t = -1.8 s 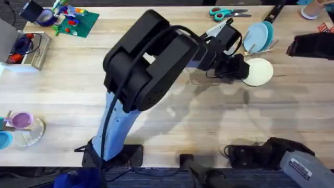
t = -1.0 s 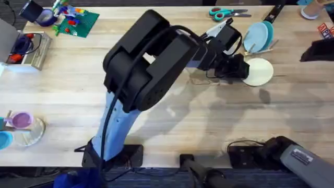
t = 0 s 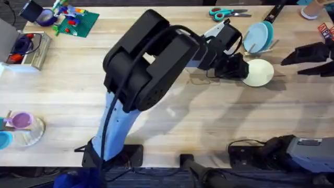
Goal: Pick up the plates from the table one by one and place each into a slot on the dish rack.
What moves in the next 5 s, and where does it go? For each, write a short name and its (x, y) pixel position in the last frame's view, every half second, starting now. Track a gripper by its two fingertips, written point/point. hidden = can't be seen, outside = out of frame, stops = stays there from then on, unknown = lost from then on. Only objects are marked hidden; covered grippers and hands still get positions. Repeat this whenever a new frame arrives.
cream plate: (258, 73) (258, 73) (258, 73) (258, 73) (258, 73) (258, 73) (257, 72) (256, 72) (272, 61) (288, 49) (306, 39)
robot's left gripper: (244, 75)/(244, 75) (243, 76)/(243, 76) (243, 76)/(243, 76) (243, 76)/(243, 76) (243, 76)/(243, 76) (243, 76)/(243, 76) (243, 76)/(243, 76) (239, 76)/(239, 76) (210, 60)/(210, 60) (181, 48)/(181, 48) (145, 39)/(145, 39)
robot's right gripper: (285, 63)/(300, 71) (281, 61)/(295, 69) (272, 62)/(280, 71) (256, 61)/(265, 67) (257, 61)/(265, 67) (261, 65)/(263, 67) (263, 66)/(263, 66) (262, 66)/(262, 66) (273, 58)/(273, 58) (300, 38)/(300, 38) (318, 27)/(318, 27)

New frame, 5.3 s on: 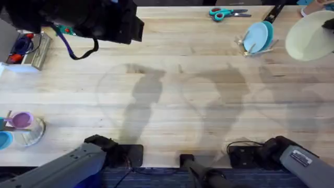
cream plate: (314, 36) (332, 19) (321, 22) (319, 21) (308, 20) (305, 17) (298, 19) (295, 18) (293, 20) (289, 22) (284, 21)
robot's left gripper: (134, 34)/(134, 34) (114, 36)/(148, 42) (113, 41)/(147, 48) stops
robot's right gripper: (329, 24)/(329, 24) outside outside outside (321, 9)/(321, 9) (317, 7)/(317, 7) (309, 9)/(309, 9) (306, 8)/(306, 8) (300, 12)/(300, 12) (301, 10)/(301, 10) (293, 9)/(293, 9)

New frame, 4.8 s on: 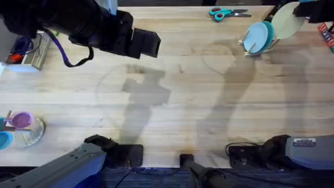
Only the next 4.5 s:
cream plate: (288, 20) (281, 22) (278, 26) (276, 28) (272, 32) (270, 34) stops
robot's right gripper: (298, 11)/(298, 11) (289, 13)/(289, 13) (288, 15)/(288, 15) (284, 19)/(284, 19) (279, 21)/(280, 21) (277, 21)/(282, 21) (281, 15)/(290, 14) (289, 5)/(322, 0) (303, 12)/outside (301, 53)/outside

